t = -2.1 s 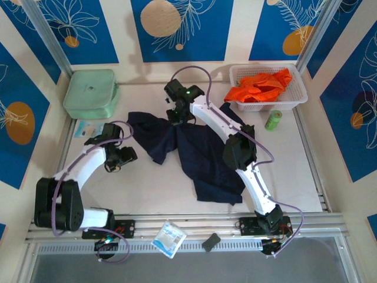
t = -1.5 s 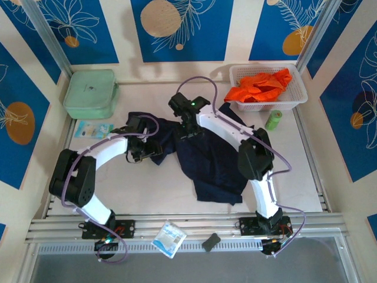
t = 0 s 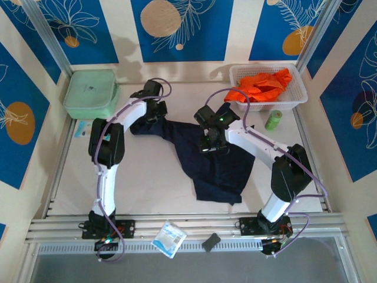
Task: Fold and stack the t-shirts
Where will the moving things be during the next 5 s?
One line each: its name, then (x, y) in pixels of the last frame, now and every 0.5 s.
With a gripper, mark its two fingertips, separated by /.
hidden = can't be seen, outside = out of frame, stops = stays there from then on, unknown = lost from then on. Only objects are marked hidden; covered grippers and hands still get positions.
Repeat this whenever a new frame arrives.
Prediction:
navy blue t-shirt: (206, 149) (206, 149) (206, 149) (206, 149) (206, 149) (203, 149) (199, 150) (194, 151) (192, 152) stops
robot's left gripper: (161, 115)/(162, 115) (145, 113)/(158, 110) (141, 130)/(149, 127) (146, 133)/(153, 130) (150, 129)/(154, 127) (151, 126)/(151, 126) (130, 149)/(131, 149) (114, 169)/(114, 169) (109, 163)/(109, 163) (119, 186)/(119, 186) (112, 186)/(124, 175)
robot's right gripper: (206, 148)/(215, 146) (205, 149)/(213, 147) (204, 149)/(213, 147) (206, 150)/(214, 149) (205, 151)/(214, 149) (207, 158)/(217, 156) (209, 185)/(221, 182) (228, 173)/(234, 174) (239, 167)/(239, 167) (244, 155)/(244, 155) (238, 149)/(248, 151)

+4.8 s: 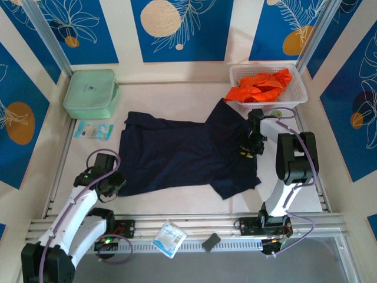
navy blue t-shirt: (191, 153) (191, 153) (191, 153) (192, 154) (193, 156) (193, 156) (193, 156) (198, 163) (198, 167) stops
robot's left gripper: (115, 187)/(122, 180) (109, 178)/(126, 164) (109, 171)/(128, 158) (110, 171)/(128, 159) (113, 171)/(131, 160) (123, 160)/(135, 153) (138, 148)/(149, 143) (140, 156)/(151, 151) (134, 155)/(150, 149) stops
robot's right gripper: (245, 154)/(248, 155) (220, 175)/(230, 175) (220, 197)/(226, 197) (218, 198)/(218, 198) (208, 194)/(212, 194) (225, 148)/(229, 149) (240, 138)/(240, 138) (250, 151)/(250, 151) (233, 132)/(240, 135) (226, 130)/(232, 132) (226, 131)/(229, 132)

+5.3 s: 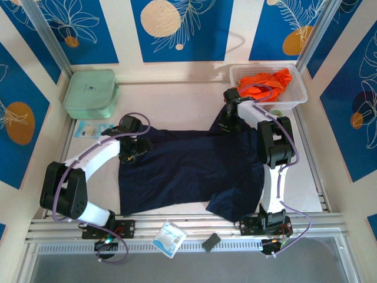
robot's left gripper: (132, 156)/(148, 150) (132, 160)/(148, 154) (132, 160)/(148, 154) (131, 160)/(148, 154) (138, 153)/(151, 150) (137, 152)/(147, 149) (136, 149)/(146, 146) (130, 147)/(146, 142) (128, 143)/(141, 137) (126, 139)/(135, 132) (127, 135)/(132, 132)
robot's right gripper: (226, 129)/(226, 129) (221, 106)/(221, 106) (211, 102)/(213, 103) (205, 103)/(209, 105) (219, 117)/(219, 117) (229, 127)/(229, 127) (235, 145)/(235, 145) (207, 124)/(215, 124) (194, 135)/(201, 136) (199, 143)/(205, 144) (200, 145)/(206, 146)

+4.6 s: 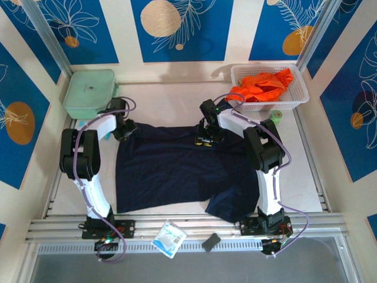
navy blue t-shirt: (195, 165) (194, 163) (194, 162) (193, 161) (193, 160) (193, 160) (193, 160) (193, 160) (192, 157) (192, 154) (187, 152)
robot's left gripper: (126, 138)/(135, 131) (129, 133)/(130, 133) (125, 105)/(126, 104) (123, 106)/(134, 97) (143, 136)/(154, 131) (149, 156)/(160, 153) (148, 158)/(159, 155) (148, 158)/(159, 155) (147, 158)/(158, 155) (147, 154)/(158, 152) (144, 152)/(156, 149)
robot's right gripper: (200, 144)/(205, 145) (201, 145)/(206, 146) (202, 147)/(207, 148) (205, 145)/(210, 145) (210, 115)/(218, 118) (208, 117)/(217, 122) (209, 117)/(217, 121) (211, 111)/(211, 111) (207, 92)/(207, 92) (207, 86)/(207, 86) (198, 78)/(207, 80)

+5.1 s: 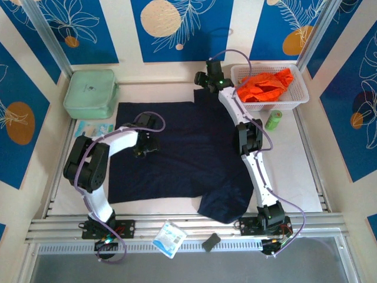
navy blue t-shirt: (186, 152) (186, 152) (186, 152) (186, 147) (186, 141) (186, 135) (186, 135) (187, 138) (192, 146) (197, 153) (197, 153)
robot's left gripper: (140, 151)/(155, 148) (124, 145)/(137, 142) (124, 176)/(128, 175) (125, 163)/(128, 162) (125, 148)/(127, 148) (120, 116)/(127, 114) (132, 110)/(138, 109) (132, 123)/(137, 122) (137, 141)/(142, 140) (137, 152)/(144, 150) (121, 126)/(128, 124)
robot's right gripper: (198, 78)/(207, 80) (228, 139)/(228, 139) (229, 182)/(229, 182) (229, 164)/(229, 164) (231, 152)/(231, 152) (225, 120)/(225, 120) (216, 111)/(216, 111) (221, 119)/(221, 119) (228, 128)/(228, 128) (229, 133)/(229, 133) (228, 124)/(228, 124)

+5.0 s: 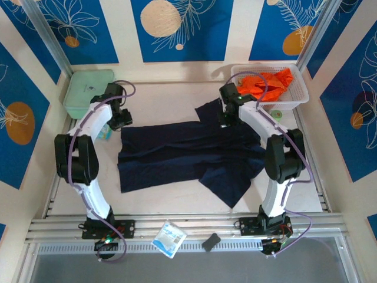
navy blue t-shirt: (197, 153) (197, 153) (197, 153) (196, 152) (194, 150) (193, 152) (185, 158) stops
robot's left gripper: (121, 126)/(128, 124) (120, 134)/(127, 131) (121, 131)/(127, 130) (124, 129)/(125, 129) (121, 119)/(121, 119) (119, 124)/(120, 124) (116, 131)/(116, 130) (113, 128)/(114, 127) (115, 128)/(116, 128) (117, 131)/(118, 131) (119, 133)/(119, 133)
robot's right gripper: (228, 123)/(228, 123) (230, 131)/(230, 131) (229, 133)/(229, 133) (228, 136)/(229, 135) (228, 133)/(233, 133) (222, 139)/(222, 139) (207, 152)/(207, 152) (210, 109)/(215, 108) (211, 110)/(218, 108) (210, 109)/(217, 107) (212, 111)/(218, 109)

